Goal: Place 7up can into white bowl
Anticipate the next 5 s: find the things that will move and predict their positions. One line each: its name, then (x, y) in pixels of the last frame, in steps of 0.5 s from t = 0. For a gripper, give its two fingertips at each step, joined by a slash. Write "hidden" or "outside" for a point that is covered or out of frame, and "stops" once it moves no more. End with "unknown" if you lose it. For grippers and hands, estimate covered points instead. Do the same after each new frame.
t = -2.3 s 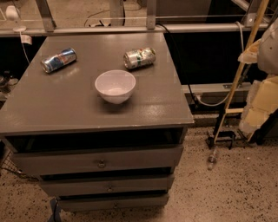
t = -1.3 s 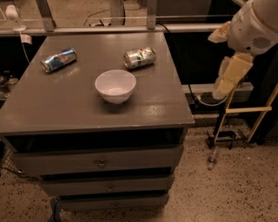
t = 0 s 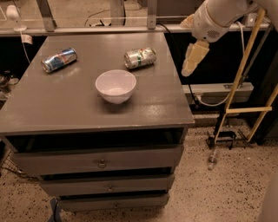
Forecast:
silver and green 7up can: (139, 58) (139, 58) (139, 58) (139, 58) (139, 58) (139, 58) (141, 58) (143, 59) (146, 59) (148, 49) (149, 37)
robot gripper: (185, 75)/(181, 25) (173, 71)/(164, 25) (164, 69)/(153, 24) (160, 71)/(149, 30) (157, 72)/(145, 33) (153, 74)/(141, 36) (151, 73)/(141, 40) (149, 70)/(143, 44) (148, 67)/(145, 49) (151, 57)/(147, 39) (153, 47)/(146, 27)

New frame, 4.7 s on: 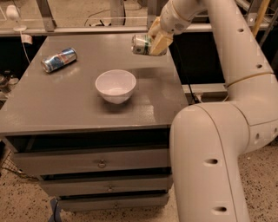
silver and green 7up can: (149, 46) (148, 37) (146, 37) (138, 53) (129, 69) (124, 72) (122, 72) (121, 71) (119, 75) (119, 80) (119, 80)
robot gripper: (152, 54)/(148, 36) (154, 46)/(145, 27) (154, 45)/(143, 26) (146, 60)/(134, 41) (137, 75)/(124, 57) (133, 78)/(119, 59) (131, 78)/(117, 59) (130, 78)/(115, 58) (136, 80)/(108, 49) (147, 83)/(109, 41) (161, 82)/(126, 38)

